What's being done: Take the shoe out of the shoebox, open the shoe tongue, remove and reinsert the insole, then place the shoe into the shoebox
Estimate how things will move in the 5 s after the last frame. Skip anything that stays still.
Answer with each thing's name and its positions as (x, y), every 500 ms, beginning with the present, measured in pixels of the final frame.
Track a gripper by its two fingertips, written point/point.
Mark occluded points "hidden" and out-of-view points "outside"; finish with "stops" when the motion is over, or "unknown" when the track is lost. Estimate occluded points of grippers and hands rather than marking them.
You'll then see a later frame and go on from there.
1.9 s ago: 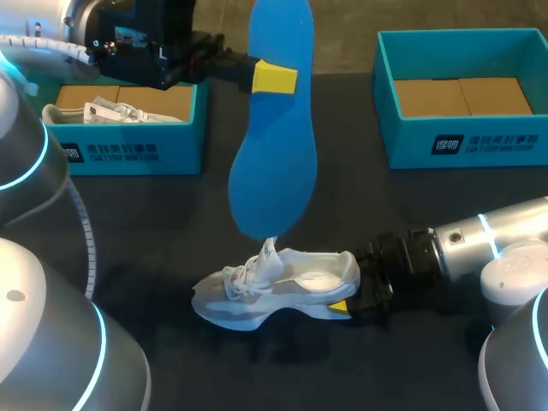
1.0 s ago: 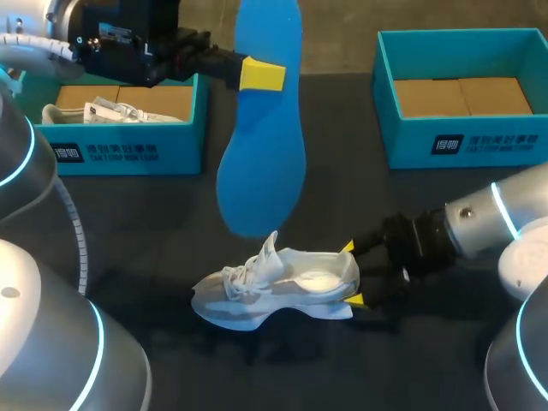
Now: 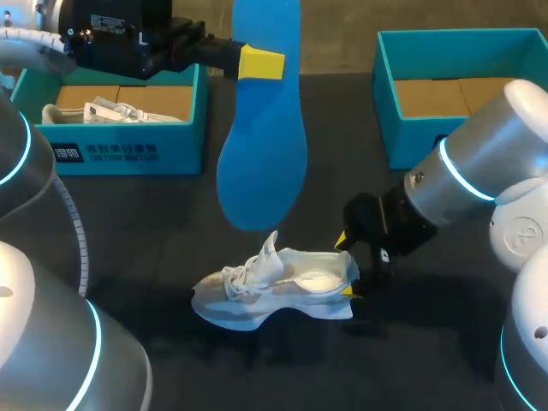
white sneaker: (277, 289) (277, 289) (277, 289) (277, 289) (277, 289) (277, 289) (277, 289) (277, 288) (278, 286) (283, 272) (294, 270)
robot's right gripper: (345, 294)/(340, 252) (346, 293)/(344, 250) (346, 294)/(344, 252) (339, 293)/(336, 250) (324, 278)/(319, 236) (307, 276)/(302, 236) (303, 277)/(299, 248) (305, 267)/(305, 265) (307, 265)/(306, 264) (317, 260)/(318, 259) (327, 269)/(328, 268)

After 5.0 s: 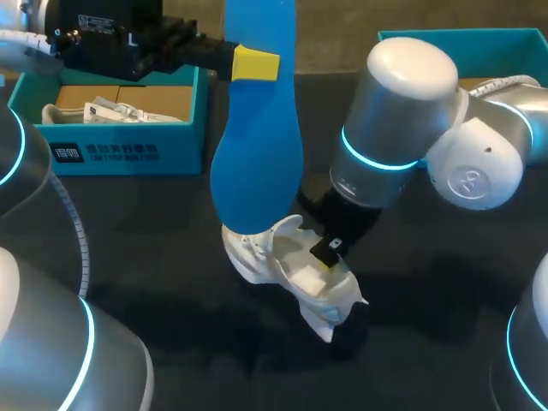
white sneaker: (294, 270) (301, 273) (307, 276) (315, 272) stops
robot's right gripper: (327, 269)/(328, 268) (324, 276)/(326, 276) (331, 288)/(333, 288) (340, 283)/(342, 283) (340, 287)/(342, 287) (329, 289)/(346, 289) (318, 279)/(364, 278) (319, 269)/(365, 271) (337, 223)/(377, 235) (352, 196)/(379, 215) (352, 193)/(374, 215)

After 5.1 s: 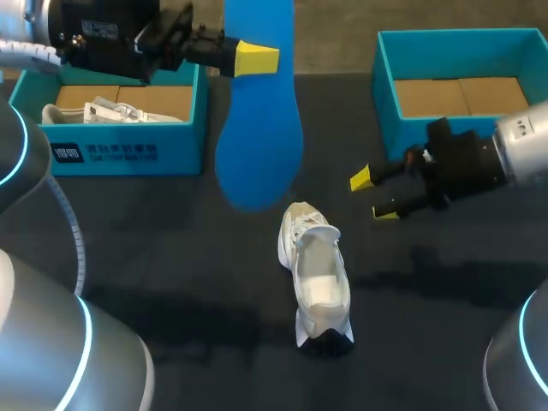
blue and black insole: (259, 99) (254, 79) (258, 95) (261, 111) (265, 127) (274, 140) (289, 157) (289, 156) (290, 155) (293, 155) (296, 154)
robot's left gripper: (279, 57)/(278, 59) (269, 59)/(268, 63) (274, 75)/(273, 79) (275, 93)/(275, 97) (273, 125)/(273, 128) (286, 155)/(286, 157) (302, 183)/(301, 184) (301, 174)/(300, 175) (306, 170)/(306, 171) (312, 169)/(311, 170) (313, 168)/(312, 169)
robot's right gripper: (352, 189)/(373, 213) (362, 175)/(374, 204) (362, 168)/(373, 199) (363, 152)/(372, 185) (355, 131)/(363, 167) (354, 127)/(361, 165) (343, 116)/(347, 155) (330, 120)/(332, 159) (318, 125)/(320, 160) (312, 135)/(312, 151) (311, 137)/(311, 150)

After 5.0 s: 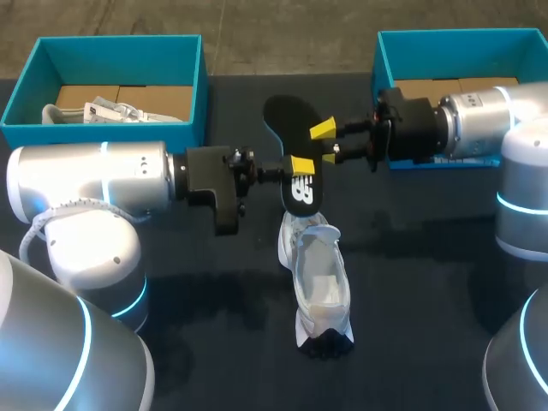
blue and black insole: (296, 154) (297, 156) (297, 157) (298, 156) (298, 152) (299, 147) (301, 150) (306, 157) (310, 163) (312, 170) (312, 177)
robot's left gripper: (313, 168)/(312, 169) (313, 171)/(313, 172) (314, 170)/(314, 171) (315, 170)/(314, 171) (314, 170)/(314, 171) (317, 168)/(314, 174) (295, 155)/(284, 184) (256, 129)/(234, 161) (236, 116)/(203, 148) (235, 70)/(196, 108) (249, 63)/(199, 90)
robot's right gripper: (311, 137)/(311, 150) (308, 134)/(308, 149) (308, 135)/(308, 150) (307, 136)/(307, 148) (302, 143)/(302, 145) (302, 142)/(302, 144) (309, 145)/(309, 147) (316, 155)/(316, 157) (316, 158)/(316, 159) (316, 171)/(316, 172) (316, 179)/(316, 181)

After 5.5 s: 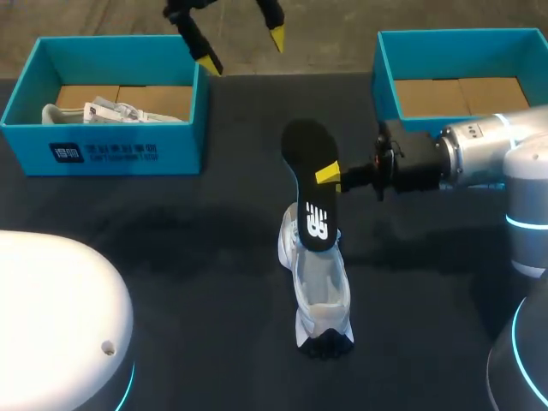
blue and black insole: (313, 183) (313, 183) (313, 183) (313, 183) (313, 183) (313, 183) (313, 183) (312, 183) (309, 183) (300, 188) (297, 189)
robot's left gripper: (279, 50)/(224, 71) (297, 49)/(238, 59) (309, 53)/(250, 59) (312, 39)/(253, 54) (284, 63)/(229, 89) (266, 66)/(225, 106) (247, 93)/(218, 136) (226, 112)/(215, 157) (234, 130)/(234, 174) (258, 137)/(260, 177) (278, 152)/(277, 172)
robot's right gripper: (317, 181)/(317, 182) (316, 181)/(316, 182) (316, 180)/(316, 182) (317, 181)/(317, 182) (317, 181)/(317, 182) (317, 181)/(317, 182) (317, 181)/(317, 182) (317, 181)/(317, 182) (314, 178)/(314, 179) (302, 185)/(302, 187) (299, 187)/(299, 188)

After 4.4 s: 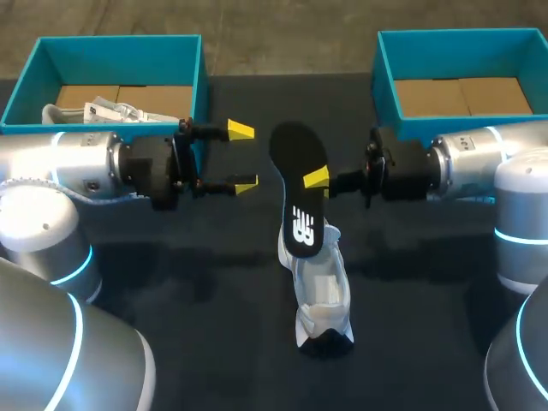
blue and black insole: (301, 187) (297, 189) (295, 190) (295, 190) (295, 190) (295, 189) (293, 191) (287, 207) (281, 229) (285, 246) (289, 266)
robot's left gripper: (254, 136)/(257, 178) (275, 149)/(275, 172) (284, 152)/(284, 171) (293, 152)/(293, 170) (298, 153)/(297, 163) (299, 158)/(299, 160) (300, 159)/(300, 162) (290, 174)/(290, 177) (288, 198)/(288, 200) (292, 211)/(291, 214) (301, 236)/(300, 239)
robot's right gripper: (304, 185)/(304, 186) (299, 187)/(299, 188) (299, 187)/(299, 188) (299, 187)/(299, 188) (299, 187)/(299, 188) (299, 187)/(299, 188) (301, 179)/(301, 193) (332, 179)/(338, 206) (372, 184)/(378, 205) (370, 191)/(378, 205) (407, 218)/(410, 207)

